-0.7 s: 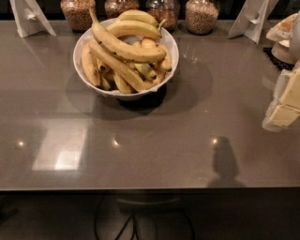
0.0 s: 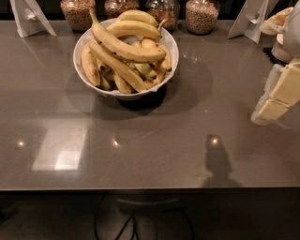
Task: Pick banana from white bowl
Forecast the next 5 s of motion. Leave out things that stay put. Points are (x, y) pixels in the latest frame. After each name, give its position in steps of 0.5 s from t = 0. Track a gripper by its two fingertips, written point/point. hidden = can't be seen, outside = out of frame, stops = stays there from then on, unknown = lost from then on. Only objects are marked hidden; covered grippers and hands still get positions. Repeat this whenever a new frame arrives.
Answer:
yellow banana with dark spots: (122, 46) (122, 46) (122, 46) (122, 46) (122, 46) (122, 46) (122, 46) (122, 46) (122, 46) (125, 46) (140, 40)
robot gripper: (256, 121)/(262, 29) (227, 106)/(236, 16) (197, 91)/(210, 2) (180, 86)/(188, 5) (163, 80)/(166, 8) (148, 72)/(147, 14) (142, 66)/(140, 25) (139, 72)/(136, 34) (136, 70)/(134, 41) (135, 63)/(134, 43) (148, 56)/(147, 35)

